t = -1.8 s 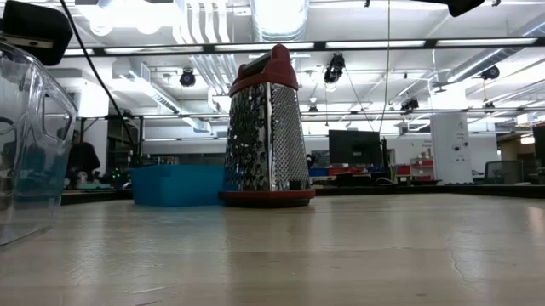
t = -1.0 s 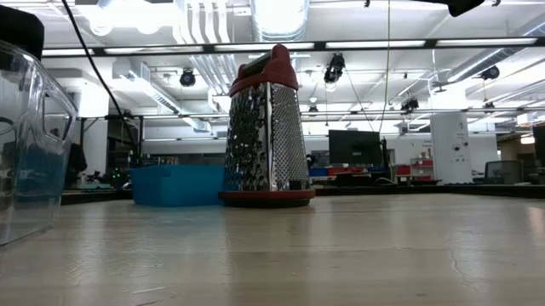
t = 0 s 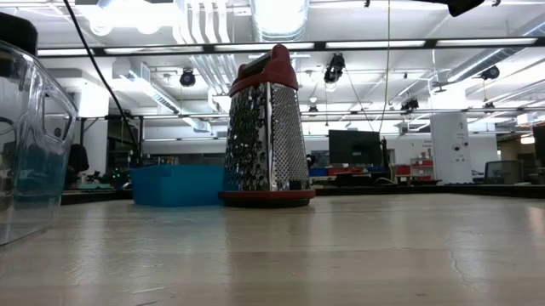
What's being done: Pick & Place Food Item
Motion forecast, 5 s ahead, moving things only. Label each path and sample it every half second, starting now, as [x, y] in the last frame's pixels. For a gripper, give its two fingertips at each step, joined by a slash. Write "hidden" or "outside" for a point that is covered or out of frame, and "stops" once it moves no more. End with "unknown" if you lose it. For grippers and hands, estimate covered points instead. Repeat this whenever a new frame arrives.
robot's left gripper: outside outside outside outside outside outside outside outside outside outside [20, 28]/outside

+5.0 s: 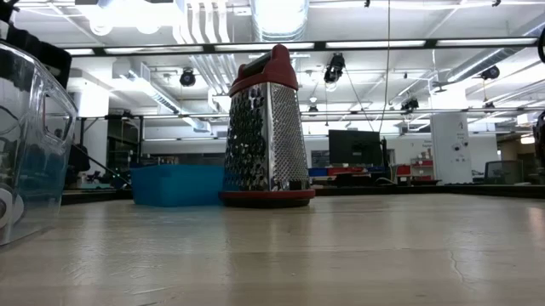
robot's left gripper: [20, 28]/outside [26, 23]/outside [21, 32]/outside [15, 28]/outside [86, 61]/[37, 43] [128, 75]/[103, 64] [121, 64]/[93, 53] [117, 66]/[87, 55] stops
robot's right gripper: outside outside outside outside [537, 35]/[482, 53] [450, 68]/[426, 77] [454, 47]/[427, 57] [474, 52]/[444, 63] [474, 57]/[443, 68] [474, 56]/[444, 68] [472, 73]/[442, 82]

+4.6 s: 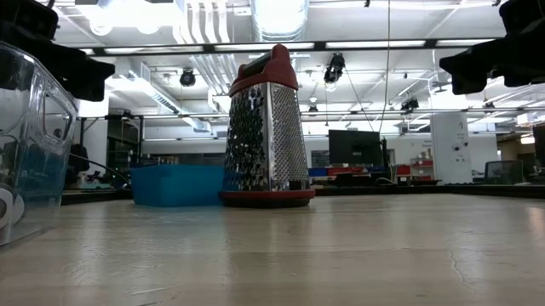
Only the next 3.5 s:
robot's right gripper: [474, 56]/[444, 68] [472, 81]/[441, 91] [466, 58]/[437, 71] [463, 49]/[438, 61] [457, 52]/[435, 62] [458, 61]/[435, 73] stops

